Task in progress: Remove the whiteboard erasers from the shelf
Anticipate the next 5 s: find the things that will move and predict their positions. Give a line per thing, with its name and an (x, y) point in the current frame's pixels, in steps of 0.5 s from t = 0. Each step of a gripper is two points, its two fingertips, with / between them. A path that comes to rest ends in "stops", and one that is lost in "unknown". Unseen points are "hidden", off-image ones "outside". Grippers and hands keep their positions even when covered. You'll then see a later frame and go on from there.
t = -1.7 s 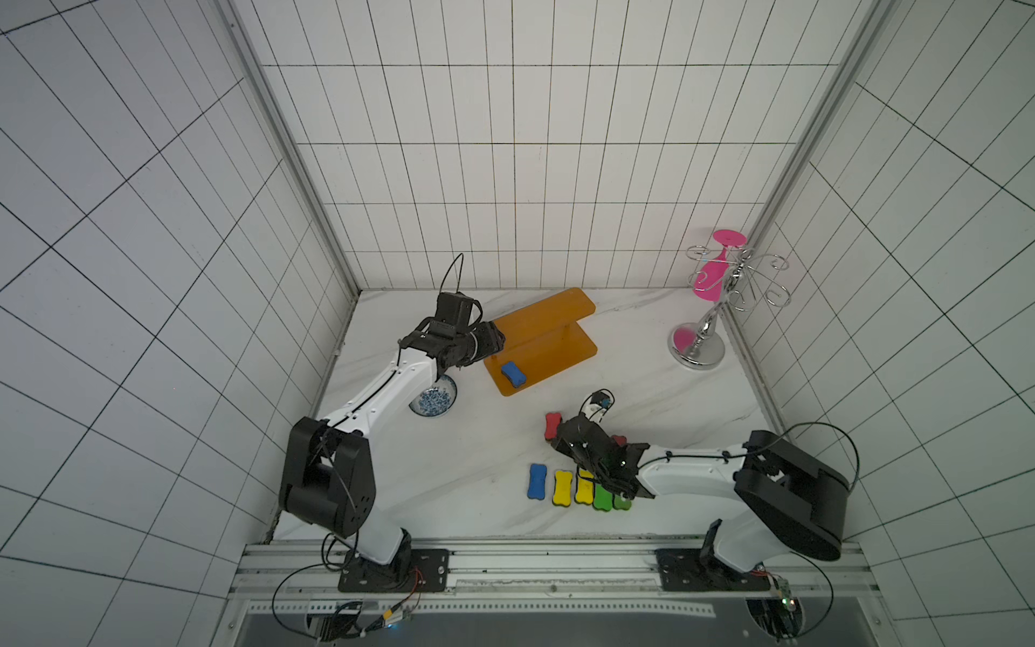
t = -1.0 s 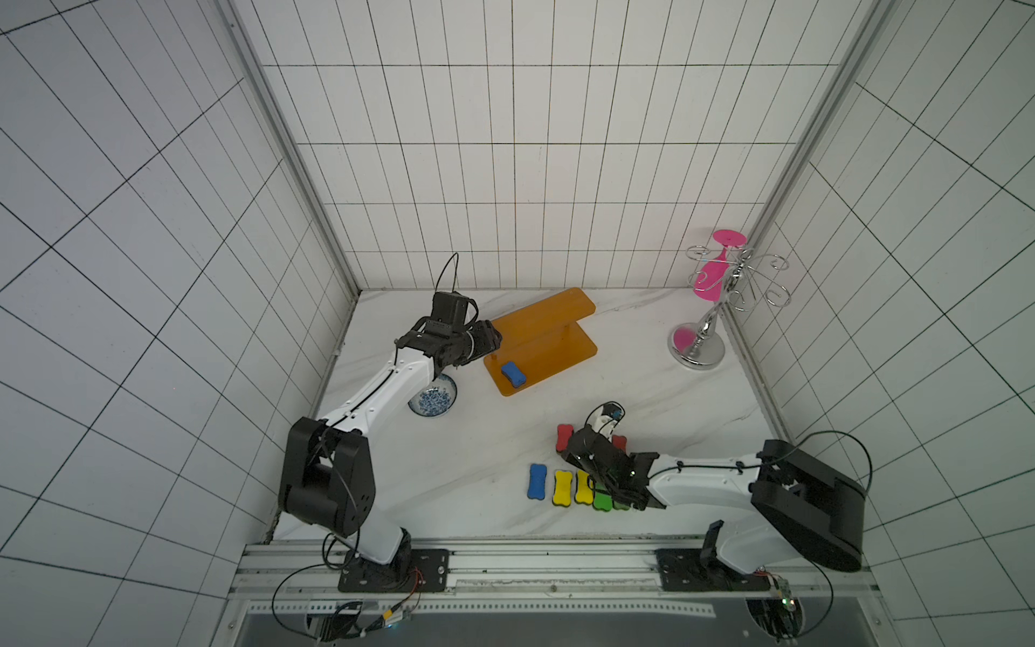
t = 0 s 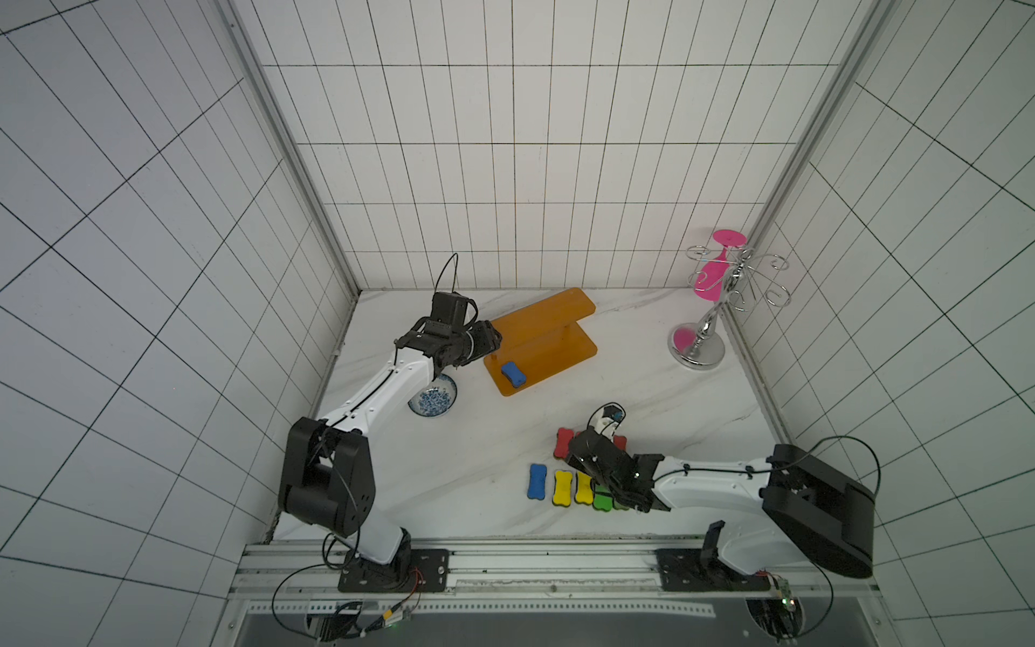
blue eraser: (514, 374) (514, 374) (514, 374) (514, 374) (514, 374) (513, 374) (511, 373) (513, 372) (530, 381) (538, 424) (542, 440)
robot's right gripper: (569, 443)/(573, 445) (544, 430)/(545, 430) (550, 444)/(551, 444) (541, 426)/(546, 427) (537, 367)/(542, 369) (521, 367)/(529, 370) (516, 368)/(526, 371) (520, 370)/(521, 370) (534, 386)/(535, 386) (545, 433)/(546, 434) (548, 442)/(549, 442)

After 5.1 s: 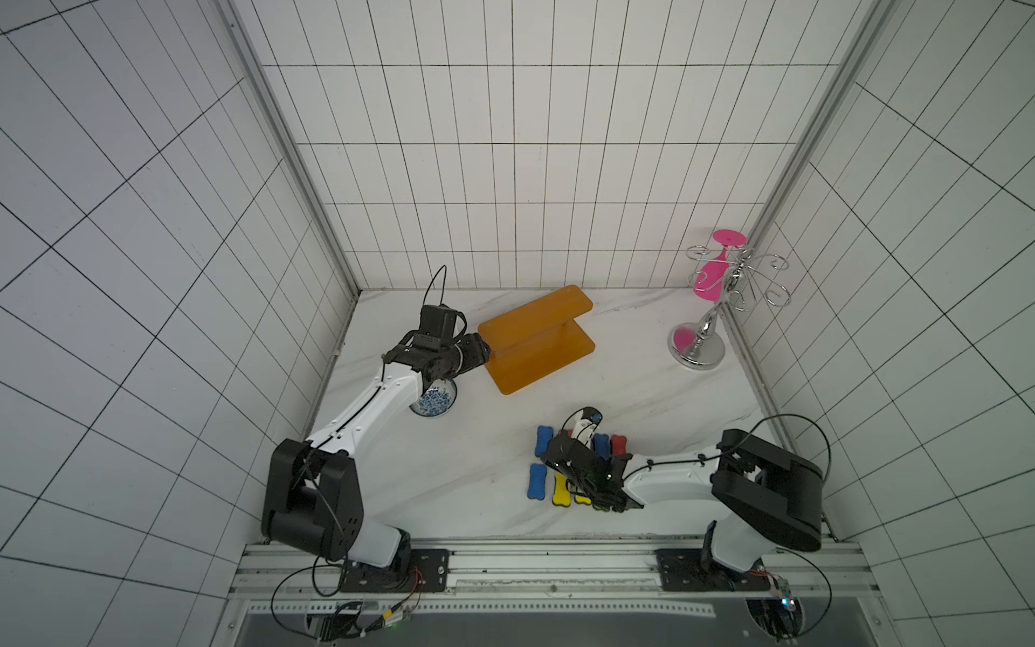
robot's left gripper: (468, 360)/(489, 350) (468, 361)/(489, 351) (467, 360)/(488, 350) (457, 360)/(479, 349) (454, 360)/(475, 348) (453, 360)/(474, 348) (453, 360)/(474, 348) (453, 360)/(475, 348) (449, 355)/(473, 342) (397, 361)/(437, 350) (397, 373)/(436, 370)
robot's right gripper: (550, 443)/(551, 443) (549, 444)/(553, 446) (542, 446)/(547, 448) (518, 460)/(520, 460) (521, 471)/(522, 471) (523, 473)/(524, 472) (526, 474)/(527, 474) (528, 476)/(529, 475) (524, 454)/(539, 447) (659, 374)/(709, 375) (681, 388)/(724, 395)

